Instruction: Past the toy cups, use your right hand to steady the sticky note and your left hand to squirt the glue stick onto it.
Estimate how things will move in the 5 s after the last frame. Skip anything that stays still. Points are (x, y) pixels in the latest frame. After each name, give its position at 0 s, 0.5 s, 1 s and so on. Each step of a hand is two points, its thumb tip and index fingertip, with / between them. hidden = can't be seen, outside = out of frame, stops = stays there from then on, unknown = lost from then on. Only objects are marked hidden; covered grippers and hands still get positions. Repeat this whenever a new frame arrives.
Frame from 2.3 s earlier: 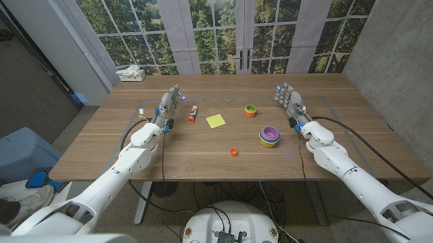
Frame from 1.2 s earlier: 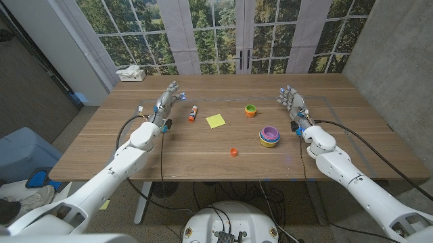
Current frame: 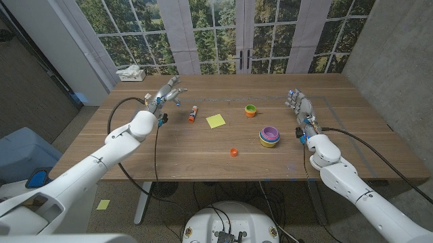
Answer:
left hand: (179, 106)/(187, 90) (179, 104)/(188, 91) (178, 103)/(189, 93) (177, 102)/(189, 95) (176, 101)/(188, 96) (174, 100)/(185, 99) (172, 101)/(181, 102) (171, 101)/(181, 104) (176, 106)/(186, 106) (181, 110)/(191, 109) (183, 113)/(194, 111)
right hand: (286, 103)/(290, 92) (288, 106)/(293, 94) (290, 108)/(296, 97) (293, 111)/(298, 100) (295, 111)/(300, 100) (296, 110)/(302, 99) (296, 108)/(303, 97) stops

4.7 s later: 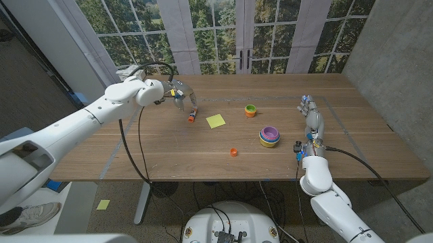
left hand: (183, 112)/(194, 110) (184, 114)/(194, 112) (186, 115)/(195, 113) (188, 116)/(196, 114) stops
right hand: (298, 107)/(304, 97) (298, 107)/(304, 97) (298, 107)/(304, 96) (298, 106)/(304, 95) (298, 105)/(304, 93) (298, 103)/(304, 91) (298, 100)/(303, 88) (298, 98)/(303, 85) stops

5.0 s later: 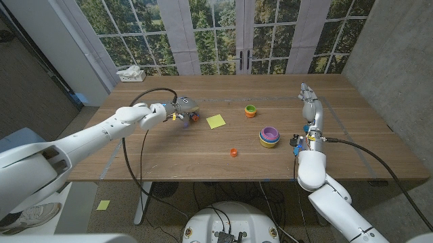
orange and white glue stick: (192, 114) (193, 115) (192, 113) (194, 106) (194, 102) (195, 99) (197, 98) (200, 96) stops
left hand: (189, 118)/(196, 113) (189, 119)/(197, 114) (189, 116)/(196, 112) (191, 109)/(198, 104) (191, 106)/(197, 100) (193, 103)/(199, 97) (196, 101)/(200, 93) (198, 100)/(202, 91) stops
right hand: (299, 97)/(303, 84) (299, 97)/(303, 84) (300, 99)/(304, 86) (300, 101)/(304, 88) (300, 105)/(302, 92) (300, 109)/(299, 96) (295, 111)/(291, 101) (289, 112)/(282, 103) (281, 112)/(274, 105) (272, 111)/(267, 106) (263, 110)/(261, 105)

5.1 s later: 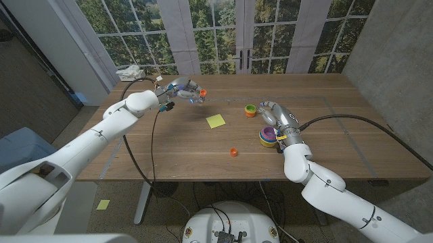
orange and white glue stick: (202, 97) (203, 98) (204, 98) (205, 98) (205, 98) (205, 99) (205, 101) (206, 103) (208, 105) (210, 106) (211, 108)
left hand: (201, 100)/(204, 93) (203, 101)/(205, 94) (204, 101)/(206, 94) (204, 100)/(206, 94) (204, 100)/(206, 94) (204, 101)/(206, 95) (205, 103)/(207, 98) (205, 105)/(208, 100) (207, 107)/(210, 101) (209, 109)/(212, 103) (210, 110)/(213, 105)
right hand: (261, 109)/(260, 105) (252, 111)/(253, 105) (246, 115)/(245, 108) (240, 116)/(239, 109) (234, 118)/(233, 111) (229, 120)/(228, 114) (226, 123)/(224, 116) (224, 126)/(222, 117) (221, 128)/(219, 119) (217, 129)/(215, 121) (215, 130)/(213, 122)

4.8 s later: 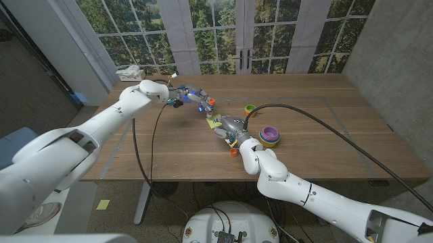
orange and white glue stick: (210, 108) (211, 108) (210, 109) (210, 109) (210, 109) (211, 110) (211, 110) (212, 110) (215, 110) (218, 110) (220, 110)
left hand: (210, 110)/(213, 105) (210, 110)/(213, 105) (210, 111)/(213, 105) (210, 111)/(212, 105) (210, 111)/(213, 106) (211, 112)/(213, 106) (211, 112)/(214, 106) (212, 112)/(215, 107) (215, 112)/(218, 107) (218, 112)/(221, 107) (220, 112)/(222, 106)

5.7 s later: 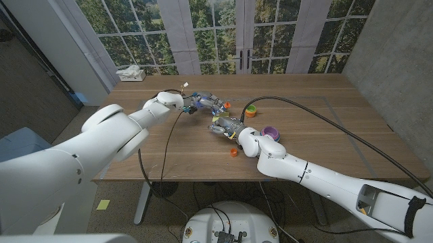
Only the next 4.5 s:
orange and white glue stick: (223, 109) (223, 104) (223, 98) (223, 95) (219, 94) (214, 94) (209, 93) (203, 95) (199, 98) (196, 102)
left hand: (223, 111)/(225, 105) (222, 106)/(224, 99) (221, 101)/(223, 93) (221, 98)/(224, 91) (217, 98)/(220, 90) (212, 98)/(215, 90) (207, 98)/(209, 89) (202, 99)/(203, 90) (198, 103)/(200, 94) (194, 106)/(196, 98)
right hand: (211, 129)/(208, 126) (211, 129)/(208, 127) (211, 130)/(208, 127) (212, 131)/(210, 128) (213, 128)/(210, 125) (214, 124)/(211, 121) (215, 120)/(213, 116) (219, 115)/(216, 111) (221, 113)/(218, 107) (223, 111)/(219, 102)

